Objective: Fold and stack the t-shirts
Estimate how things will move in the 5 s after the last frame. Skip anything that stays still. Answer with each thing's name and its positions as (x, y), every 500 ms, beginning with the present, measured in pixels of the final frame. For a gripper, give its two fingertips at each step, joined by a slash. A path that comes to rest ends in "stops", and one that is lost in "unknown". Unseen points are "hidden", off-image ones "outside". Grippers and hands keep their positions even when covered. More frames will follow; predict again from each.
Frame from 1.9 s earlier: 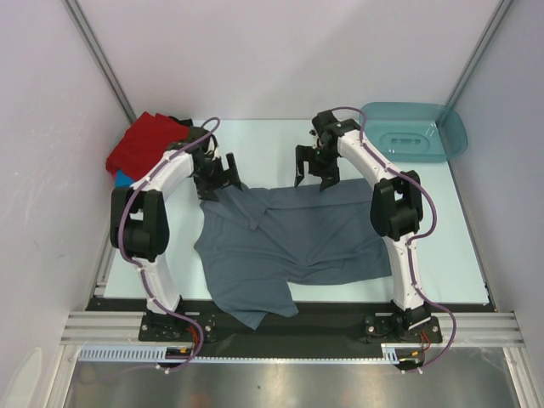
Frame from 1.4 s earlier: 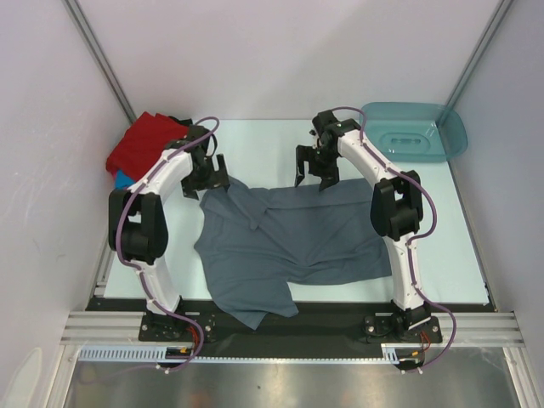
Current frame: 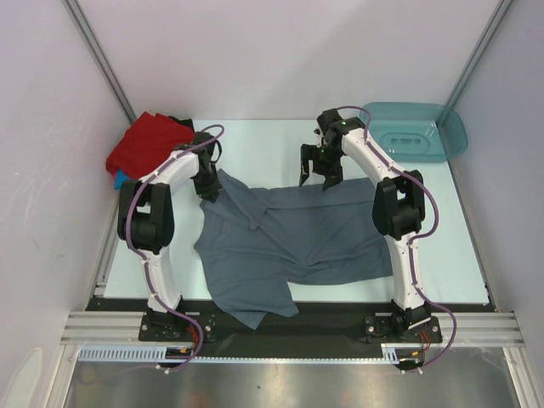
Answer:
robot's left gripper: (213, 201)/(215, 200) (207, 201)/(221, 198) (215, 204)/(216, 204) (214, 202)/(214, 202) (215, 207)/(215, 207) (207, 212)/(222, 208) (220, 172)/(233, 168) (234, 186)/(244, 183) (237, 200)/(246, 197) (240, 200)/(248, 197) (249, 183)/(259, 180)

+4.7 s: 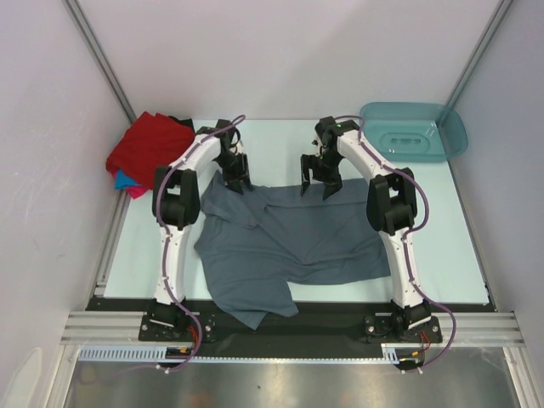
grey-blue t-shirt: (286, 241) (285, 233) (285, 228) stops
robot's left gripper: (243, 193)/(252, 190) (252, 175)/(262, 171) (234, 159)/(245, 153) (221, 159)/(236, 152) (219, 157)/(238, 149) (212, 207)/(235, 198) (208, 221)/(232, 214) (203, 198)/(228, 191) (197, 194)/(223, 186) (205, 188)/(229, 180) (210, 189)/(230, 179)
robot's right gripper: (302, 195)/(323, 199) (302, 191)/(323, 195) (306, 191)/(328, 194) (311, 186)/(334, 188) (322, 178)/(349, 184) (342, 205)/(370, 212) (326, 186)/(347, 196) (288, 151)/(299, 167) (257, 158)/(264, 175) (253, 175)/(263, 190) (258, 172)/(269, 186)

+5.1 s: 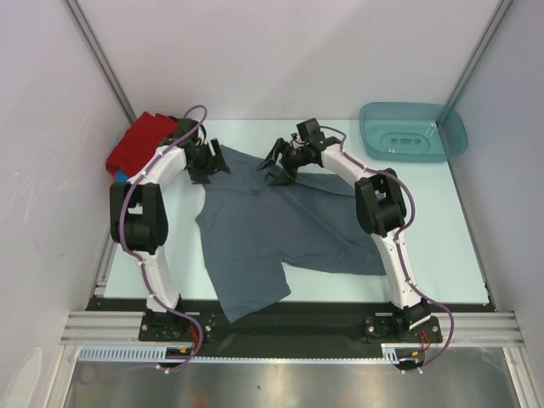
robot's left gripper: (210, 181)/(229, 172) (207, 179)/(224, 170) (201, 181)/(216, 172) (204, 182)/(214, 176) (205, 180)/(213, 175) (207, 179)/(212, 176) (204, 181)/(213, 175) (203, 175)/(212, 170) (204, 174)/(211, 169) (206, 183)/(213, 179) (209, 180)/(209, 180)
robot's right gripper: (257, 171)/(268, 185) (252, 177)/(261, 191) (248, 178)/(256, 192) (247, 177)/(254, 190) stops

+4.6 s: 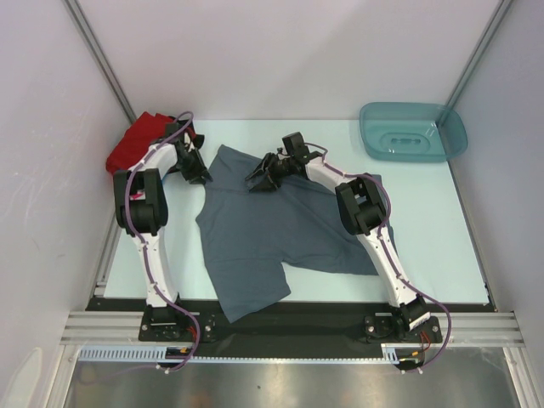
robot's left gripper: (207, 183)/(212, 180) (209, 180)/(209, 180) (209, 180)/(209, 180) (211, 178)/(211, 178) (210, 172)/(210, 172) (209, 180)/(209, 180) (209, 184)/(209, 184) (206, 184)/(206, 184) (204, 184)/(204, 184) (197, 189)/(209, 182) (203, 183)/(215, 175)
robot's right gripper: (245, 181)/(251, 190) (246, 182)/(250, 189) (249, 189)/(249, 189) (251, 193)/(251, 193) (253, 192)/(253, 192) (255, 194)/(255, 194) (254, 201)/(254, 201) (254, 200)/(254, 200) (254, 199)/(254, 199) (254, 199)/(275, 212) (291, 174)/(313, 186)

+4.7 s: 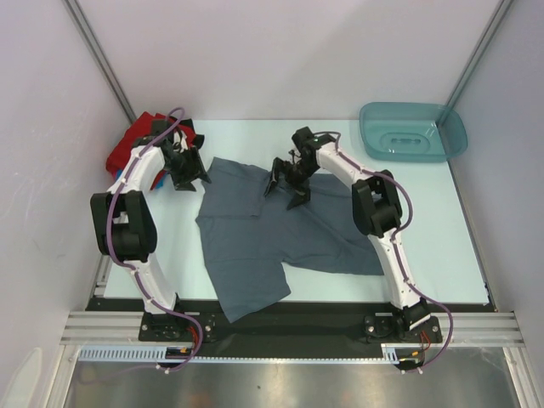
robot's left gripper: (196, 189)/(210, 182) (213, 176)/(223, 168) (240, 187)/(246, 181) (243, 186)/(249, 181) (241, 187)/(247, 182) (237, 190)/(244, 185) (235, 197)/(242, 193) (234, 202)/(240, 199) (226, 230)/(233, 227) (210, 246)/(232, 233) (212, 269)/(233, 254)
robot's right gripper: (266, 196)/(288, 208) (301, 168)/(323, 182) (319, 174)/(343, 184) (329, 181)/(354, 185) (329, 181)/(354, 181) (333, 176)/(358, 174) (350, 165)/(374, 166) (326, 157)/(353, 153) (379, 195)/(410, 204) (383, 227)/(411, 245) (380, 242)/(406, 262)

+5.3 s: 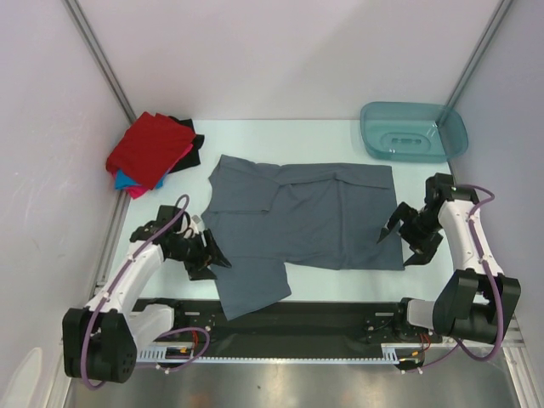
robot's left gripper: (216, 276)/(230, 266) (203, 286)/(217, 278) (210, 288)/(223, 279) (213, 290)/(226, 282) (221, 290)/(227, 286) (224, 289)/(225, 289) (218, 295)/(231, 286) (218, 310)/(227, 302) (218, 307)/(226, 300) (225, 303)/(231, 298) (230, 301)/(233, 299)
robot's right gripper: (379, 242)/(403, 263) (379, 231)/(402, 254) (373, 227)/(397, 250) (372, 225)/(397, 247) (373, 222)/(397, 243) (370, 223)/(395, 243) (328, 250)/(354, 265) (302, 271)/(328, 282) (289, 278)/(312, 285) (276, 282)/(297, 286) (277, 288)/(289, 291)

